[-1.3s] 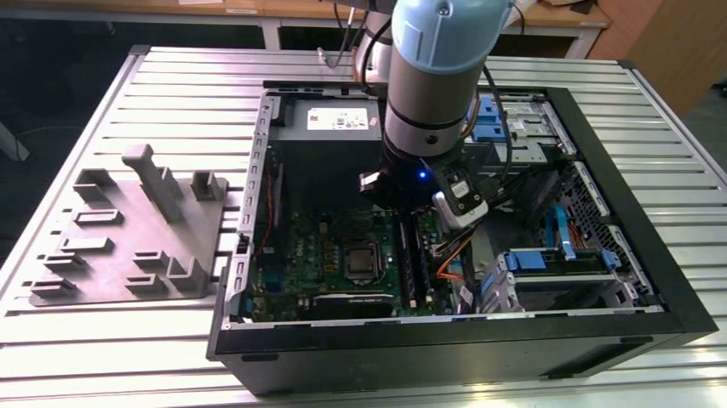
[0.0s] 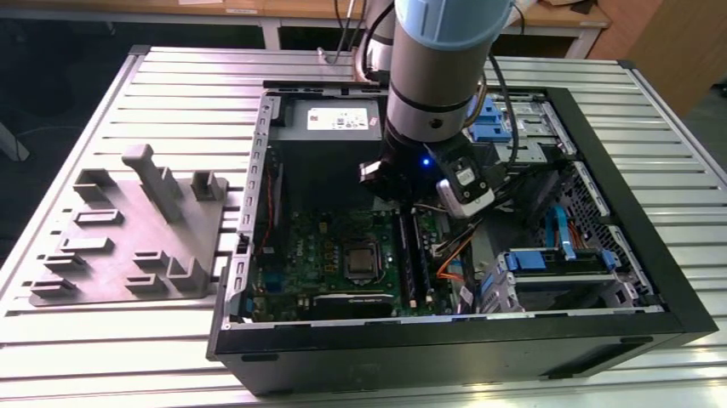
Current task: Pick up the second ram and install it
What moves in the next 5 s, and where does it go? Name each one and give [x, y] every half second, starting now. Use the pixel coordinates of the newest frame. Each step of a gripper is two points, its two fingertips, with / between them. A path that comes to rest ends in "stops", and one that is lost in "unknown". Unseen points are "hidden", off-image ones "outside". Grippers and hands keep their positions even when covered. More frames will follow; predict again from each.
gripper: [405, 209]/[405, 209] [405, 210]/[405, 210] [406, 216]/[406, 216] [407, 224]/[407, 224] [409, 234]/[409, 234] [410, 246]/[410, 246] [411, 255]/[411, 255] [412, 258]/[412, 258] [412, 262]/[412, 262] stops

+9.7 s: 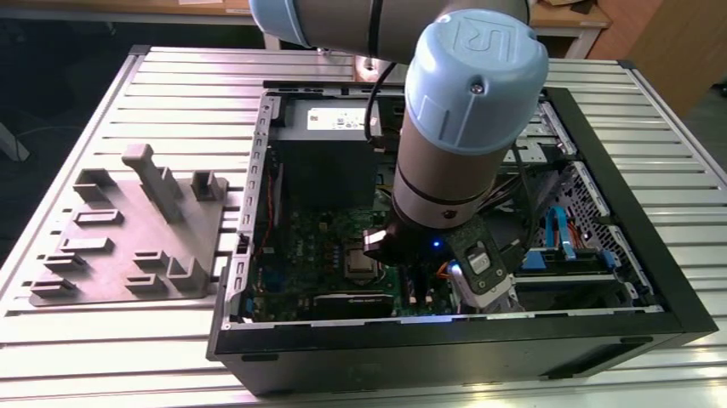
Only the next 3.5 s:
gripper: [410, 270]/[410, 270] [410, 269]/[410, 269] [413, 263]/[412, 263] [414, 259]/[414, 259] [414, 258]/[414, 258] [413, 252]/[413, 252] [411, 244]/[411, 244] [411, 239]/[410, 239]

